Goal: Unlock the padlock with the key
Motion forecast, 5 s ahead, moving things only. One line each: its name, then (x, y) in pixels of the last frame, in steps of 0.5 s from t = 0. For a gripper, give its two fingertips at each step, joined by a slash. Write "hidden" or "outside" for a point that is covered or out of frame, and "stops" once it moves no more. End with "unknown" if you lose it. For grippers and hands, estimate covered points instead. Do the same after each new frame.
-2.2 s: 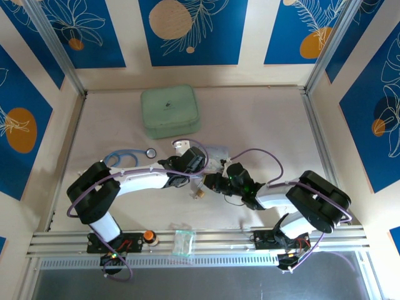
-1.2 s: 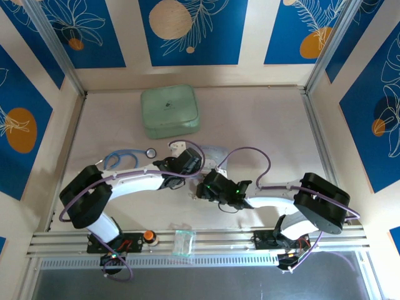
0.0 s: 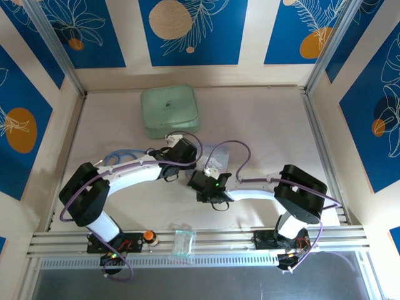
brass padlock with key: hidden hidden hidden (211, 193) (211, 192) (210, 191) (209, 189) (208, 185) (210, 182) (217, 176) (217, 177)
robot's left gripper: (168, 159)/(189, 158) (170, 158)/(190, 156) (186, 146)/(205, 154) (208, 138)/(222, 153) (197, 147)/(213, 158) (193, 149)/(210, 158) stops
robot's right gripper: (203, 195)/(212, 194) (206, 194)/(212, 194) (208, 194)/(212, 194) (211, 196)/(215, 197) (212, 195)/(215, 197) (211, 194)/(215, 196) (212, 193)/(215, 195) (208, 190)/(211, 192) (212, 186)/(213, 188) (218, 183)/(219, 184) (223, 184)/(224, 185)

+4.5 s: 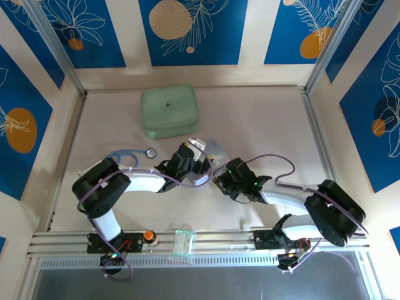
brass padlock with key: (217, 176) (217, 177) (217, 177) (217, 176) hidden hidden hidden hidden (229, 164) hidden hidden
lavender tin box: (208, 162) (208, 162) (207, 163) (206, 163) (206, 162) (205, 160) (205, 159) (206, 160) (206, 158) (205, 154) (204, 150)
robot's left gripper: (192, 148)/(208, 158) (191, 148)/(208, 158) (191, 147)/(208, 157) (192, 148)/(208, 158) (193, 148)/(209, 158) (191, 148)/(207, 157) (191, 148)/(207, 157) (190, 147)/(207, 156) (186, 135)/(206, 145) (177, 163)/(198, 173) (188, 163)/(210, 166)
robot's right gripper: (218, 183)/(219, 184) (224, 184)/(224, 185) (219, 179)/(229, 183) (215, 188)/(228, 186) (216, 187)/(226, 183) (215, 177)/(220, 176) (219, 175)/(225, 175) (229, 175)/(238, 175) (235, 168)/(247, 174) (227, 164)/(238, 169) (227, 165)/(238, 169)

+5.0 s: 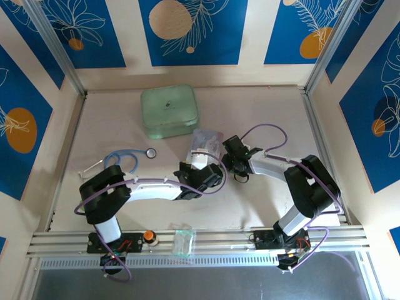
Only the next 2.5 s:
lavender tin box: (204, 150) (193, 144) (189, 146) stops
robot's left gripper: (188, 164)/(210, 165) (158, 162)/(181, 160) (150, 159)/(173, 159) (126, 138)/(150, 137) (104, 154)/(126, 151) (115, 146)/(137, 145)
robot's right gripper: (227, 165)/(238, 169) (230, 169)/(240, 171) (233, 173)/(245, 175) (249, 140)/(267, 143) (260, 145)/(276, 147) (256, 138)/(277, 139)

